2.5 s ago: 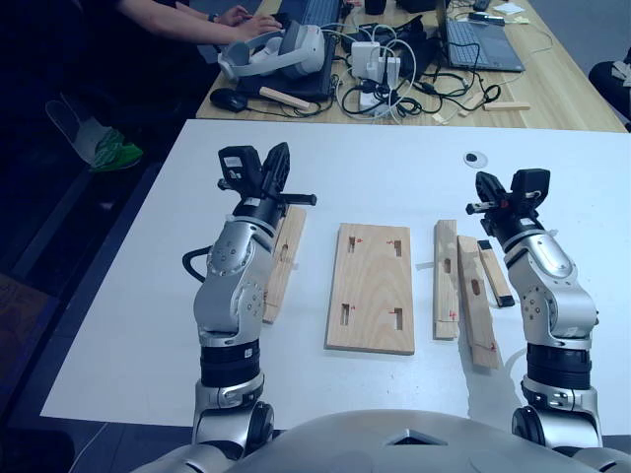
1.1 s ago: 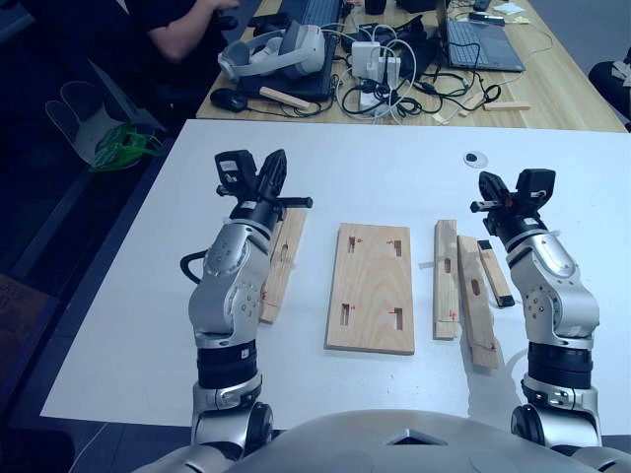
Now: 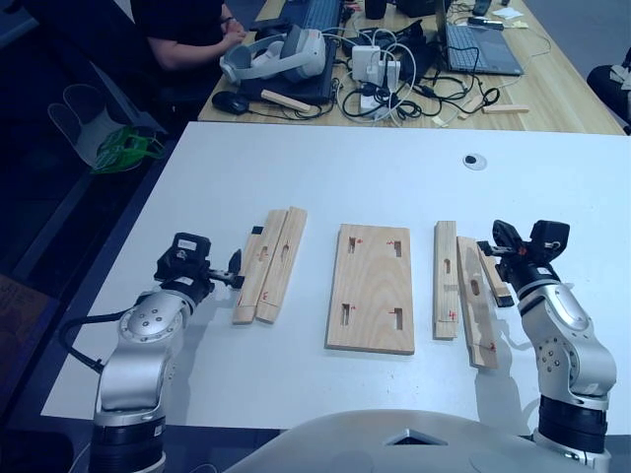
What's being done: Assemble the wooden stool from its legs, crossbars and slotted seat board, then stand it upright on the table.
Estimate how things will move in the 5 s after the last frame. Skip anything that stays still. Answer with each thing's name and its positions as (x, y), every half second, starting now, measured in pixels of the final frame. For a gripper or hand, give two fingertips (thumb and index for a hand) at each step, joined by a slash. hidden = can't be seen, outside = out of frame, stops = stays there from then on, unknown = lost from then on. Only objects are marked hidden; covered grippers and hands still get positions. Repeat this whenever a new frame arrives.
short wooden crossbar with black ends: (248, 257) (248, 257) (246, 257) (246, 257) (245, 243) (269, 109) (339, 88) (370, 112) (374, 113) (433, 76) (464, 149)
wooden leg marked 1: (260, 266) (262, 266) (270, 265) stops
left gripper: (189, 246)/(240, 249) (188, 292)/(239, 305) (213, 282)/(256, 289) (224, 278)/(251, 283) (230, 265)/(247, 267) (246, 146)/(268, 153) (304, 125)/(324, 141) (332, 137)/(350, 156) (333, 136)/(352, 157) (278, 101)/(321, 132) (245, 113)/(291, 107)
right gripper: (494, 222)/(498, 221) (497, 227)/(501, 226) (495, 224)/(499, 223) (491, 218)/(495, 217) (492, 192)/(496, 191) (428, 89)/(434, 86) (394, 46)/(409, 42) (378, 52)/(407, 47) (386, 60)/(414, 52) (456, 32)/(474, 26) (475, 119)/(496, 111)
human hand on the left: (238, 33)/(246, 36) (244, 31)/(252, 34) (249, 18)/(257, 20) outside outside outside outside outside outside outside outside
human hand on the right: (233, 30)/(243, 32) (242, 26)/(252, 28) (252, 11)/(262, 10) outside outside outside outside outside outside outside outside

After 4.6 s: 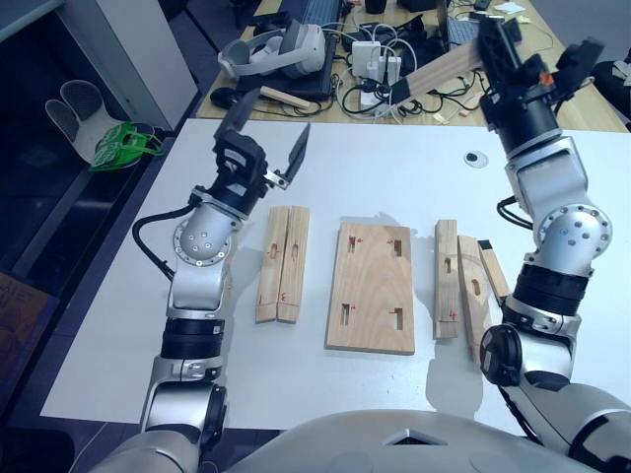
short wooden crossbar with black ends: (454, 63) (467, 180) (457, 212) (474, 242) (485, 259) (487, 264) (495, 266) (499, 265) (500, 263) (501, 242) (502, 227)
short wooden crossbar with black ends: (495, 273) (495, 273) (495, 273) hidden (495, 273) (495, 273) (496, 273) (496, 273) (496, 274) (504, 272) (510, 270)
wooden leg marked 2: (477, 301) (477, 301) (477, 301) (477, 301) (477, 301) (478, 301) (480, 300) (482, 298) (484, 296) (487, 274) (489, 259)
left gripper: (258, 88)/(310, 123) (241, 122)/(284, 101) (251, 140)/(293, 121) (244, 142)/(286, 123) (239, 145)/(281, 126) (239, 146)/(279, 126) (239, 146)/(279, 126) (239, 146)/(279, 127) (239, 147)/(279, 128) (241, 145)/(282, 126) (245, 142)/(285, 122)
right gripper: (481, 22)/(495, 17) (472, 154)/(496, 146) (456, 186)/(473, 179) (469, 218)/(486, 213) (482, 234)/(501, 229) (484, 239)/(503, 235) (494, 240)/(513, 236) (502, 239)/(520, 236) (504, 237)/(523, 235) (504, 218)/(521, 214) (511, 144)/(533, 140)

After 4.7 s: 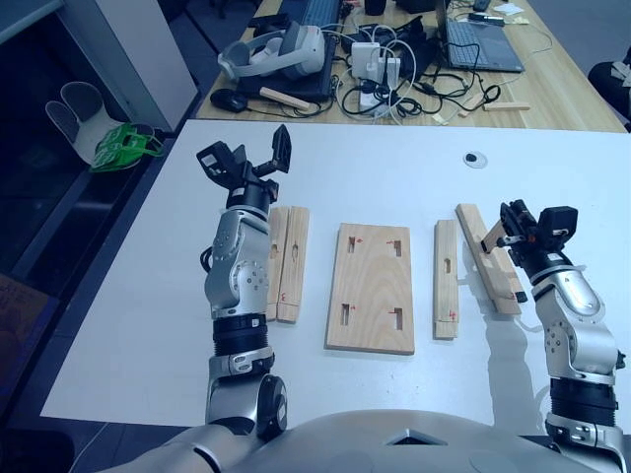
short wooden crossbar with black ends: (501, 229) (503, 227) (510, 231) (517, 236) (527, 243) hidden hidden hidden hidden hidden (520, 114)
wooden leg marked 2: (488, 259) (489, 259) (491, 258) (493, 256) (500, 255) (506, 254) (506, 254) (507, 254) (507, 254) (502, 246) (477, 160)
left gripper: (243, 144)/(284, 124) (246, 141)/(286, 120) (248, 140)/(286, 119) (249, 138)/(287, 117) (249, 137)/(287, 116) (250, 137)/(288, 116) (254, 138)/(290, 116) (256, 138)/(292, 116) (256, 138)/(293, 115) (258, 139)/(294, 116) (299, 133)/(339, 104)
right gripper: (503, 205)/(520, 201) (517, 103)/(542, 99) (515, 149)/(544, 146) (514, 194)/(547, 193) (510, 231)/(540, 231) (504, 239)/(526, 238) (499, 240)/(525, 237) (499, 239)/(525, 236) (497, 246)/(517, 242) (493, 238)/(512, 234) (464, 161)/(479, 148)

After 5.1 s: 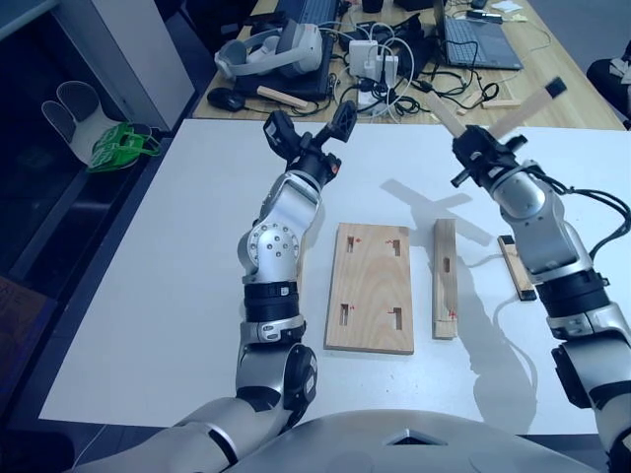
short wooden crossbar with black ends: (520, 114) (449, 97) (406, 110) (404, 110) (405, 113) (384, 88) (339, 15) (344, 68) (348, 121) (353, 167) (357, 182)
wooden leg marked 2: (471, 139) (409, 141) (382, 160) (377, 158) (375, 158) (358, 131) (319, 45) (314, 89) (308, 133) (305, 169) (311, 175)
slotted wooden seat board: (372, 289) (372, 289) (372, 289) (372, 289) (372, 289) (372, 289) (371, 283) (369, 257) (367, 230) (365, 209) (365, 209)
left gripper: (309, 132)/(350, 102) (323, 127)/(346, 110) (320, 125)/(342, 106) (321, 136)/(334, 116) (321, 141)/(331, 121) (299, 112)/(310, 93) (247, 18)/(264, 8) (252, 56)/(272, 47) (257, 95)/(280, 85) (264, 128)/(289, 118) (280, 136)/(304, 129)
right gripper: (456, 143)/(471, 127) (393, 147)/(399, 127) (356, 164)/(361, 143) (354, 162)/(358, 141) (350, 162)/(355, 140) (341, 224)/(345, 190) (374, 308)/(372, 295) (395, 273)/(394, 264) (415, 238)/(416, 232) (432, 210)/(434, 207) (430, 210)/(432, 207)

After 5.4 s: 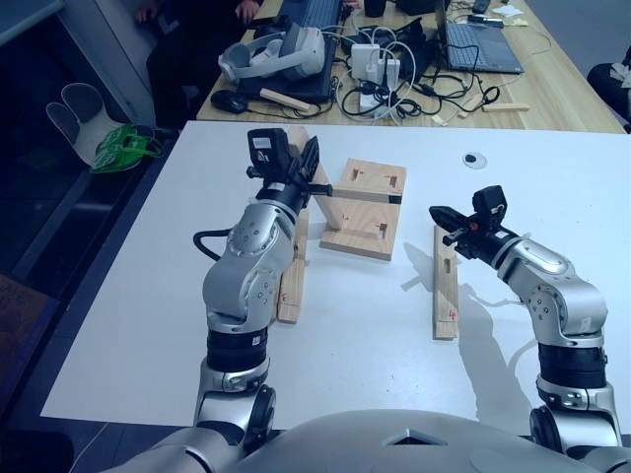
wooden leg marked 1: (273, 264) (273, 264) (273, 264) (274, 262) (276, 257) (277, 253) (272, 247) (271, 245) (267, 243) (265, 238) (197, 103)
left gripper: (293, 143)/(315, 137) (149, 47)/(200, 41) (186, 171)/(237, 178) (230, 278)/(274, 293) (225, 275)/(265, 288) (229, 269)/(269, 279) (221, 259)/(262, 268) (227, 267)/(268, 277) (230, 261)/(264, 269) (235, 257)/(262, 264) (171, 132)/(210, 134)
right gripper: (429, 210)/(431, 207) (450, 196)/(453, 193) (455, 207)/(457, 204) (486, 209)/(489, 207) (535, 197)/(539, 195) (537, 194)/(541, 191) (536, 193)/(540, 191) (536, 191)/(540, 189) (529, 189)/(533, 186) (539, 173)/(543, 171) (527, 73)/(535, 72)
human hand on the left: (154, 14)/(144, 22) (155, 24)/(148, 32) (156, 32)/(149, 40) (155, 47)/(147, 55) (152, 68)/(147, 77) (157, 89)/(159, 98) (233, 32)/(241, 43) (271, 3)/(282, 6) (284, 3)/(295, 4) (286, 4)/(298, 4) (281, 3)/(292, 3)
human hand on the right: (238, 15)/(246, 23) (245, 8)/(250, 14) outside outside (248, 16)/(254, 21) (237, 35)/(244, 39) (250, 18)/(260, 24) outside outside outside outside

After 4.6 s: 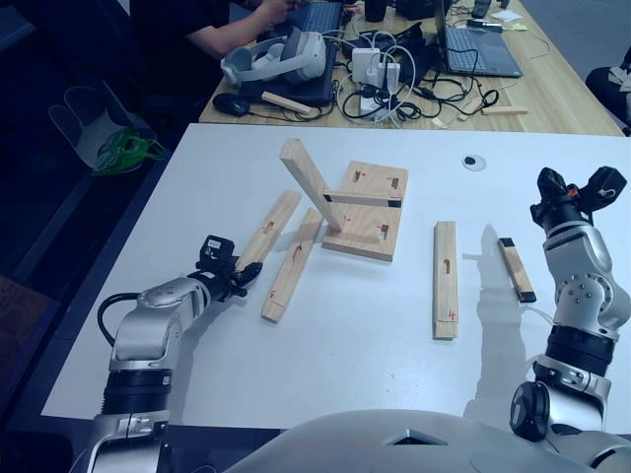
short wooden crossbar with black ends: (362, 198) (362, 198) (362, 198) (362, 198) (362, 198) (362, 198) (364, 198) (373, 200) (383, 198) (392, 195) (418, 199)
wooden leg marked 1: (265, 236) (180, 70) (248, 4) (363, 10) (367, 10) (380, 3) (482, 99) (462, 182) (456, 184) (457, 177) (461, 177)
wooden leg marked 2: (313, 184) (313, 184) (313, 184) (313, 184) (313, 184) (313, 184) (314, 184) (323, 185) (333, 191) (344, 195) (377, 211)
slotted wooden seat board: (368, 209) (368, 209) (368, 209) (368, 209) (368, 209) (368, 209) (368, 209) (368, 208) (370, 208) (373, 209) (381, 217)
left gripper: (237, 257)/(262, 264) (154, 100)/(197, 102) (216, 23)/(262, 43) (319, 20)/(357, 62) (319, 18)/(355, 61) (289, 0)/(347, 59) (221, 79)/(267, 102) (298, 151)/(321, 186) (300, 152)/(326, 182) (286, 127)/(319, 152) (285, 123)/(321, 145)
right gripper: (542, 169)/(546, 168) (523, 48)/(533, 48) outside outside outside outside (501, 53)/(525, 49) (482, 141)/(502, 143) (471, 145)/(491, 148) (469, 139)/(489, 142) (465, 142)/(484, 142)

